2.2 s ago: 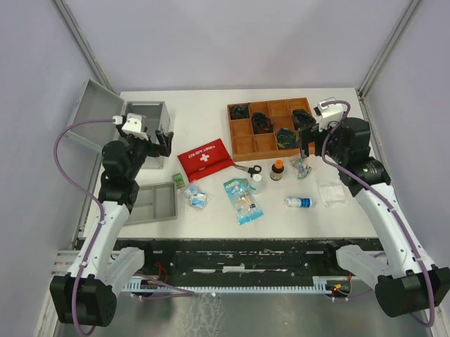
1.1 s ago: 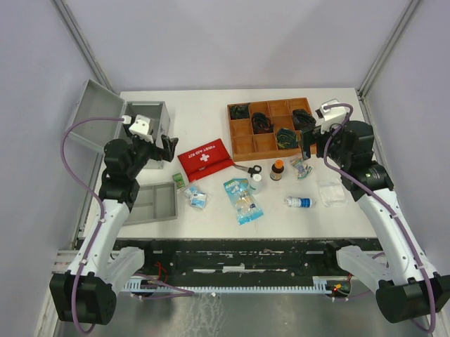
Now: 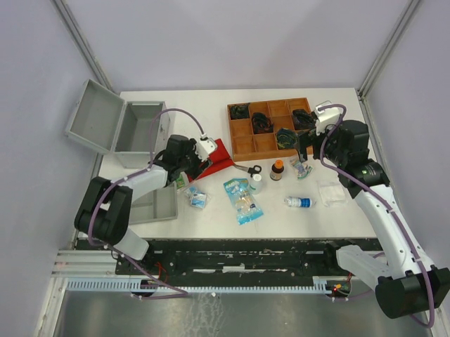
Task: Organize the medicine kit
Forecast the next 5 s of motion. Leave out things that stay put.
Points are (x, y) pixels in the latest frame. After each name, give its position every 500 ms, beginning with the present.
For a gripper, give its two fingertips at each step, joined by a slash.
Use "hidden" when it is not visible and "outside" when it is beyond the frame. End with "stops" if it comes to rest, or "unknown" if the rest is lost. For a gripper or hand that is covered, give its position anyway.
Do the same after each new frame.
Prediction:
red first aid pouch: (205, 159) (205, 159) (206, 160) (206, 156) (217, 135) (229, 123) (236, 128) (242, 133) (246, 140) (253, 135) (260, 134)
robot's left gripper: (193, 156)/(203, 168) (192, 154)/(202, 167) (195, 158)/(203, 169) (198, 160)/(198, 160) (201, 129)/(201, 129) (219, 111)/(219, 111) (226, 119)/(226, 119) (233, 125)/(233, 125) (237, 135)/(237, 135) (238, 134)/(250, 136) (239, 118)/(256, 129)
robot's right gripper: (296, 144)/(319, 132) (294, 145)/(317, 133) (294, 145)/(317, 133) (292, 146)/(315, 134) (277, 132)/(297, 122) (246, 129)/(261, 126) (248, 141)/(262, 140) (254, 143)/(264, 143) (258, 143)/(260, 143) (266, 127)/(266, 127) (263, 127)/(263, 127)

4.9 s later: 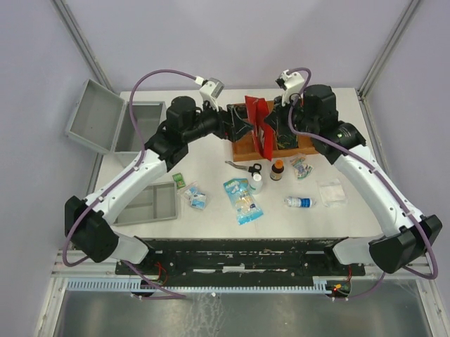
red first aid pouch: (260, 127) (258, 158) (257, 173) (258, 174) (261, 171) (278, 161) (308, 144) (304, 147) (300, 152) (298, 153) (296, 154)
robot's left gripper: (237, 117)/(254, 126) (242, 124)/(251, 146) (249, 141)/(252, 159) (255, 156)/(255, 157) (253, 156)/(253, 157) (253, 144)/(253, 159) (239, 128)/(250, 145) (223, 172)/(229, 191) (199, 180)/(206, 199) (189, 183)/(196, 199) (194, 193)/(196, 197)
robot's right gripper: (265, 119)/(265, 119) (258, 148)/(258, 148) (256, 163)/(256, 163) (256, 164)/(256, 163) (263, 170)/(265, 165) (265, 165)/(265, 165) (313, 144)/(313, 144) (310, 146)/(310, 146) (306, 151)/(306, 151) stops

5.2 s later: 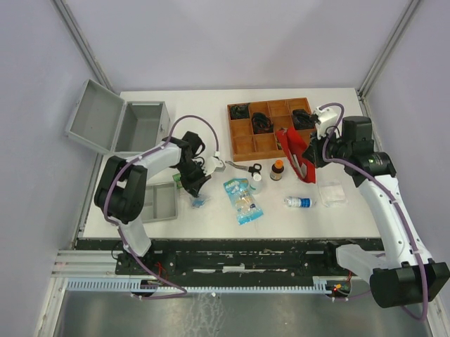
red first aid pouch: (296, 154) (275, 145) (260, 143) (252, 149) (250, 156) (248, 160) (248, 159) (246, 158) (247, 157) (247, 158) (245, 163)
small clear bag of blue wipes: (199, 199) (230, 167) (253, 154) (260, 156) (258, 157) (254, 159) (247, 158) (241, 155) (246, 163) (248, 165) (246, 170)
robot's left gripper: (196, 195)/(196, 196) (224, 162)/(224, 162) (257, 135)/(257, 135) (257, 150)/(257, 150) (257, 149)/(257, 149) (256, 149)/(256, 149) (245, 150)/(245, 150) (239, 146)/(239, 147) (237, 140)/(243, 160) (239, 147)/(241, 176) (253, 169)/(244, 196)
robot's right gripper: (303, 154)/(303, 154) (281, 150)/(281, 150) (258, 139)/(258, 139) (252, 145)/(252, 145) (248, 153)/(248, 153) (246, 156)/(246, 156) (246, 156)/(246, 156) (247, 155)/(247, 155) (249, 153)/(249, 153) (248, 155)/(248, 155) (246, 161)/(246, 161)

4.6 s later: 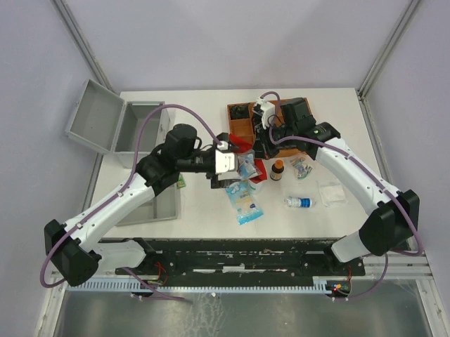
red first aid pouch: (247, 159) (245, 164) (245, 166) (245, 167) (245, 168) (246, 168) (247, 166) (250, 164) (252, 171) (247, 172) (236, 164)
small clear bag of blue wipes: (247, 166) (245, 171) hidden (245, 176) hidden hidden hidden (251, 172) (251, 176) (248, 178) (237, 170)
robot's left gripper: (240, 150)/(241, 179) (253, 170)/(244, 197) (246, 172)/(236, 195) (245, 170)/(235, 194) (245, 173)/(236, 196) (246, 180)/(237, 200) (249, 176)/(240, 202) (241, 153)/(242, 182) (244, 137)/(250, 159) (244, 152)/(246, 159) (235, 152)/(235, 152)
robot's right gripper: (248, 156)/(248, 156) (246, 161)/(246, 161) (245, 162)/(245, 162) (244, 162)/(244, 162) (244, 162)/(244, 162) (244, 163)/(244, 163) (248, 160)/(248, 160) (260, 154)/(260, 154) (251, 160)/(251, 160) (249, 163)/(249, 163) (249, 166)/(257, 154)

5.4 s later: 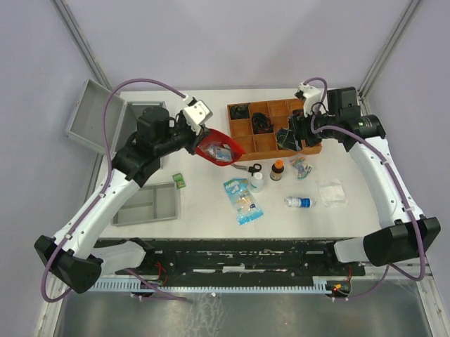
red first aid pouch: (219, 147) (213, 147) (214, 147) (214, 146) (215, 147) (215, 148) (216, 148) (213, 141) (211, 133) (212, 135) (213, 138)
small clear bag of blue wipes: (219, 152) (215, 152) (216, 152) (216, 151) (216, 152) (217, 153) (218, 153) (214, 145) (211, 138) (212, 139) (213, 141)
white gauze packet: (332, 193) (332, 193) (333, 194) (333, 195) (317, 182) (309, 179) (304, 179) (290, 197) (275, 214) stops
robot's left gripper: (211, 131)/(211, 131) (206, 132)/(206, 132) (207, 132)/(207, 132) (206, 131)/(206, 131) (207, 132)/(207, 132) (207, 134)/(207, 134) (208, 135)/(208, 135) (201, 130)/(201, 130) (199, 118)/(199, 118) (199, 119)/(199, 119) (201, 121)/(201, 121)
robot's right gripper: (282, 145)/(296, 137) (322, 181)/(336, 174) (326, 196)/(334, 191) (329, 194)/(329, 194) (320, 180)/(320, 180) (312, 179)/(312, 179) (309, 178)/(309, 178) (290, 183)/(290, 183) (279, 205)/(280, 201) (295, 184)/(302, 175) (302, 167)/(310, 161)

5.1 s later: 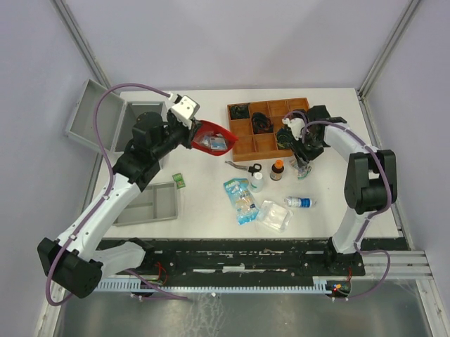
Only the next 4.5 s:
red first aid pouch: (213, 138) (214, 141) (217, 145) (222, 148) (229, 152) (236, 154) (238, 152) (240, 156) (236, 159) (233, 162)
small clear bag of blue wipes: (214, 142) (215, 145) (219, 149) (224, 153) (233, 158) (243, 164) hidden hidden (243, 166) (241, 167)
clear bag of bandages: (301, 167) (301, 167) (296, 155) (264, 152) (234, 160) (231, 160) (236, 154) (243, 145) (242, 156) (241, 163)
robot's left gripper: (202, 122)/(202, 122) (204, 124)/(204, 124) (207, 132)/(207, 132) (216, 134)/(216, 134) (227, 136)/(227, 136) (229, 144)/(229, 144) (230, 145)/(230, 145) (234, 145)/(234, 145) stops
robot's right gripper: (300, 166)/(307, 160) (300, 166)/(301, 165) (304, 154)/(304, 154) (259, 153)/(259, 153) (229, 164)/(229, 164) (233, 156)/(233, 156) (237, 152)/(237, 152) (245, 142)/(245, 142) (243, 151)/(243, 151) (237, 158)/(237, 158)

